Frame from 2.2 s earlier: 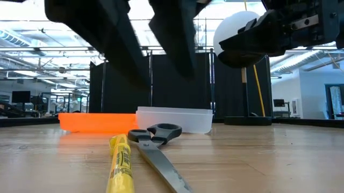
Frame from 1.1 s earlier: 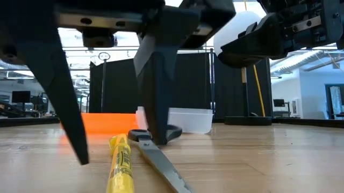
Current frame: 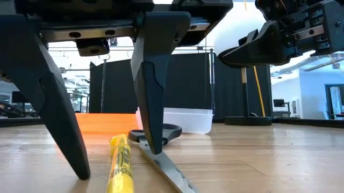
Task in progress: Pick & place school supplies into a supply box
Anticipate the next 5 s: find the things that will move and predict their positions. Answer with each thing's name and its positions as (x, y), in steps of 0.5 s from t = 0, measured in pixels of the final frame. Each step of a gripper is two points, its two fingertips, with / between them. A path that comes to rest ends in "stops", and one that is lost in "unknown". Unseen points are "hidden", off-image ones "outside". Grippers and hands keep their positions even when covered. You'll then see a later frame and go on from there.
yellow highlighter: (120, 164) (120, 164) (82, 170) (83, 141) (95, 103) (124, 81) (160, 73) (177, 74) hidden hidden hidden
robot's left gripper: (131, 184)/outside outside outside (63, 190)/(52, 192) (99, 92)/(94, 94) (125, 77)/(122, 77) (160, 70)/(158, 71) (181, 78)/(179, 79) (177, 110)/(174, 110) (169, 121)/(167, 122) (175, 114)/(165, 118)

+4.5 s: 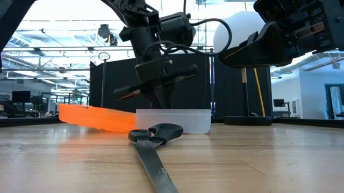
robot's left gripper: (169, 121)/(167, 122) (175, 114)/(165, 118) (143, 16)/(134, 21) outside outside outside (74, 24)/(73, 24) (79, 65)/(79, 65) (82, 54)/(81, 53) (67, 66)/(66, 66) (71, 63)/(70, 63)
robot's right gripper: (224, 59)/(224, 59) (225, 59)/(225, 59) (223, 54)/(223, 54) (222, 47)/(222, 47) (223, 48)/(223, 48) (224, 51)/(224, 51) (223, 49)/(223, 49) (211, 49)/(211, 49) outside outside (130, 76)/(130, 76)

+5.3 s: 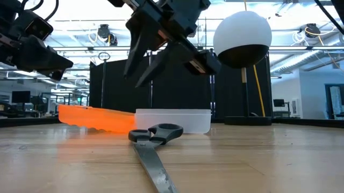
black-handled scissors: (154, 153) (158, 151) (161, 149) (165, 149) (170, 151) (175, 153) (176, 153) (177, 154) (184, 154) (215, 156) (228, 151)
robot's right gripper: (124, 78)/(133, 85) (140, 98)/(158, 108) (161, 129)/(179, 136) (173, 132)/(190, 139) (142, 84)/(155, 94) (142, 53)/(154, 62) (159, 113)/(172, 119) (147, 115)/(163, 122) (151, 144)/(168, 148) (189, 159)/(205, 160) (212, 192)/(222, 191)

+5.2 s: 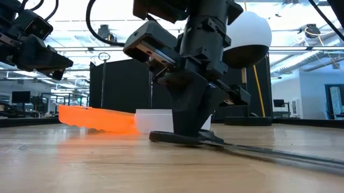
black-handled scissors: (228, 147) (201, 101) (173, 56) (170, 81) (179, 99) hidden hidden hidden hidden hidden hidden
robot's left gripper: (72, 63)/(71, 63) (71, 64)/(71, 64) (72, 63)/(71, 63) (67, 62)/(66, 61) (68, 60)/(68, 60) (68, 59)/(68, 59) (68, 59)/(68, 59) (67, 64)/(66, 64) (71, 66)/(71, 66) (79, 59)/(78, 59) (78, 34)/(78, 34)
robot's right gripper: outside (182, 106)/(183, 106) (154, 53)/(154, 53) (167, 74)/(167, 74) (174, 96)/(174, 96) (175, 117)/(175, 117) (171, 117)/(178, 120) (163, 104)/(174, 109) (155, 42)/(158, 46) (192, 27)/(192, 27) (249, 23)/(249, 23)

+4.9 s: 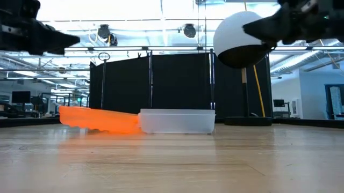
robot's left gripper: (79, 40)/(79, 40) (87, 36)/(87, 36) (63, 24)/(62, 24) (61, 31)/(61, 31) (63, 46)/(63, 46) (53, 42)/(53, 42) (55, 29)/(55, 29) (61, 33)/(60, 33) (57, 30)/(57, 30) (62, 33)/(59, 33) (63, 34)/(59, 33)
robot's right gripper: (241, 25)/(241, 25) (257, 30)/(257, 30) (272, 38)/(272, 38) (276, 36)/(276, 36) (273, 60)/(273, 60) (275, 57)/(275, 57) (276, 42)/(276, 42) (275, 40)/(275, 40) (269, 57)/(269, 57) stops

